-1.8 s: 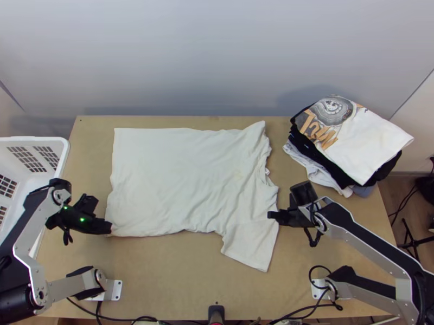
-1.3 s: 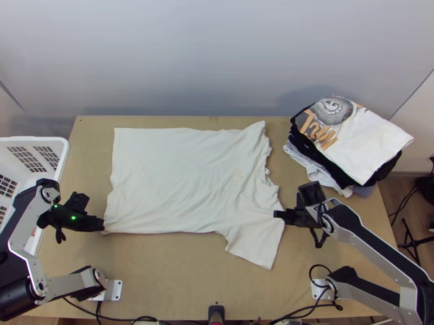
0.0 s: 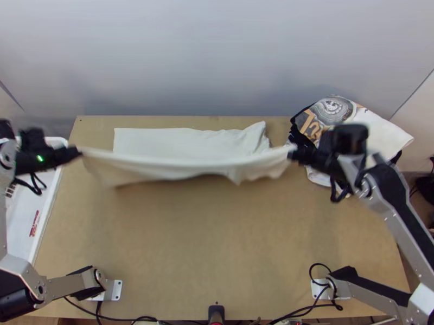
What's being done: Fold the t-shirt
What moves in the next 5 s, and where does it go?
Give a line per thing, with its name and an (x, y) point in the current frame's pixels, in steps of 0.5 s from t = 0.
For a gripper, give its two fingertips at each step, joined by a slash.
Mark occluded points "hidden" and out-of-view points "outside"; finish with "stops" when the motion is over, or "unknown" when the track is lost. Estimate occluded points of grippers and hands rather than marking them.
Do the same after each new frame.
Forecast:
cream t-shirt: (189, 157) (184, 105) (196, 108) (200, 138) (192, 209) (197, 222) (194, 204) (197, 152) (221, 125) (220, 172) (216, 201)
robot's left gripper: (80, 151)/(80, 151) (45, 70)/(45, 70) (28, 44)/(28, 44) outside (53, 129)/(53, 129) (110, 162)/(110, 162) (115, 145)/(115, 145) (90, 92)/(90, 92) (73, 91)/(73, 91) (45, 120)/(45, 120) outside
robot's right gripper: (294, 147)/(294, 147) (306, 55)/(306, 55) (331, 23)/(331, 23) (429, 116)/(430, 116) (325, 128)/(325, 128) (269, 158)/(269, 158) (270, 144)/(270, 144) (289, 90)/(289, 90) (376, 72)/(376, 72) (411, 110)/(411, 110) outside

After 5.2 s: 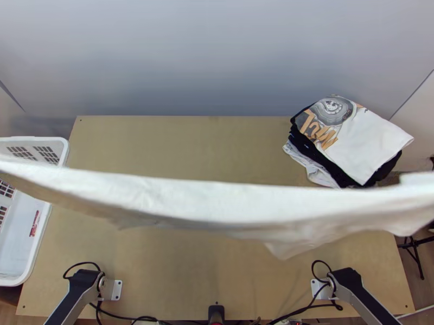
cream t-shirt: (220, 207) (212, 249) (217, 240) (210, 225) (203, 210) (202, 203) (201, 197) (201, 192) (201, 195) (201, 199) (201, 200)
robot's left gripper: outside outside (94, 159)/(94, 159) (131, 161)/(131, 161) (120, 153)/(120, 153) (120, 144)/(120, 144) (122, 136)/(122, 136) (116, 140)/(116, 140) (116, 152)/(116, 152) (118, 167)/(118, 167) (114, 177)/(118, 175)
robot's right gripper: outside outside (339, 150)/(339, 150) (279, 150)/(279, 150) (279, 142)/(279, 142) (281, 131)/(281, 131) (282, 126)/(282, 126) (286, 135)/(287, 135) (292, 155)/(293, 155) (288, 174)/(288, 174) (276, 180)/(291, 187)

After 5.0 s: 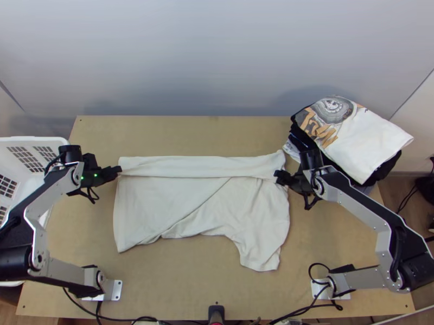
robot's left gripper: (114, 177)/(118, 175) (109, 178)/(121, 174) (108, 189)/(121, 187) (103, 203)/(118, 205) (100, 215)/(116, 221) (103, 236)/(117, 244) (112, 245)/(118, 250) (113, 246)/(120, 252) (119, 251)/(119, 251) (113, 238)/(113, 238) (108, 224)/(108, 224)
robot's right gripper: (276, 180)/(291, 187) (281, 210)/(303, 221) (283, 227)/(300, 233) (284, 223)/(288, 224) (280, 224)/(292, 227) (286, 225)/(286, 225) (286, 224)/(286, 224) (286, 223)/(287, 223) (287, 222)/(287, 222) (289, 222)/(289, 222) (291, 217)/(291, 217)

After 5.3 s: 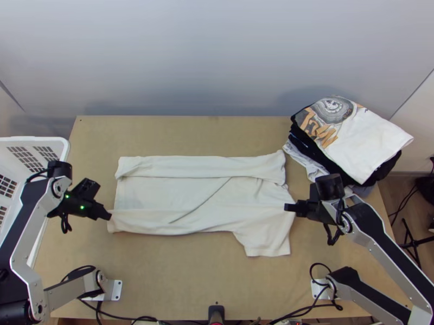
cream t-shirt: (203, 198) (203, 193) (202, 188) (201, 181) (201, 178) stops
robot's left gripper: (106, 215)/(106, 215) (102, 203)/(102, 203) (102, 186)/(102, 186) (104, 169)/(104, 169) (111, 157)/(111, 157) (115, 155)/(115, 155) (115, 158)/(115, 158) (105, 157)/(118, 157) (101, 173)/(115, 169) (112, 178)/(124, 173) (135, 176)/(141, 174)
robot's right gripper: (293, 207)/(293, 207) (297, 195)/(297, 195) (294, 181)/(295, 181) (290, 162)/(290, 162) (285, 155)/(285, 155) (278, 154)/(278, 154) (274, 151)/(274, 151) (270, 148)/(288, 149) (266, 148)/(290, 147) stops

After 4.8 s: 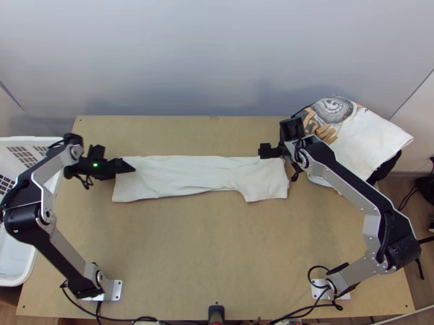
cream t-shirt: (201, 177) (196, 175) (161, 171) (185, 171) (197, 173) (202, 174) (205, 174) (205, 174) (205, 174) (199, 176) (241, 135)
robot's left gripper: (125, 177)/(137, 172) (124, 170)/(124, 169) (99, 156)/(99, 156) (168, 154)/(169, 154) (203, 162)/(203, 162) (223, 168)/(235, 169) (230, 145)/(248, 143) (198, 127)/(216, 122) (191, 126)/(209, 120) (187, 124)/(205, 117) (177, 120)/(195, 112)
robot's right gripper: (264, 148)/(288, 147) (271, 146)/(295, 146) (273, 148)/(298, 147) (276, 148)/(301, 148) (285, 148)/(311, 149) (289, 154)/(314, 156) (273, 159)/(296, 163) (241, 159)/(259, 167) (231, 166)/(248, 172) (211, 172)/(221, 174) (231, 131)/(233, 132)

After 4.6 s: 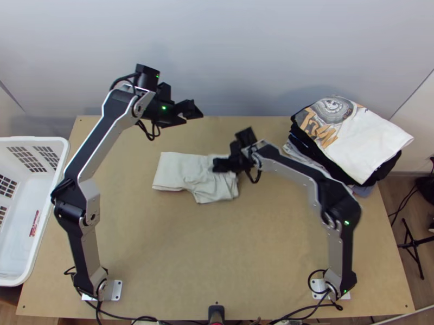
cream t-shirt: (198, 176) (252, 125) (314, 92) (341, 90) (343, 104) (347, 115) (350, 123) stops
robot's left gripper: (184, 122)/(203, 116) (176, 119)/(194, 112) (175, 121)/(193, 113) (174, 120)/(192, 113) (173, 119)/(190, 111) (173, 119)/(191, 112) (174, 120)/(191, 113) (172, 120)/(189, 113) (169, 118)/(185, 110) stops
robot's right gripper: (213, 168)/(216, 168) (243, 118)/(245, 119) (331, 60)/(331, 63) (356, 62)/(356, 65) (356, 86)/(357, 89) (368, 113)/(369, 116) (380, 109)/(399, 123) (399, 77)/(422, 96) (386, 106)/(387, 126) (395, 120)/(393, 136) (407, 128)/(407, 128)

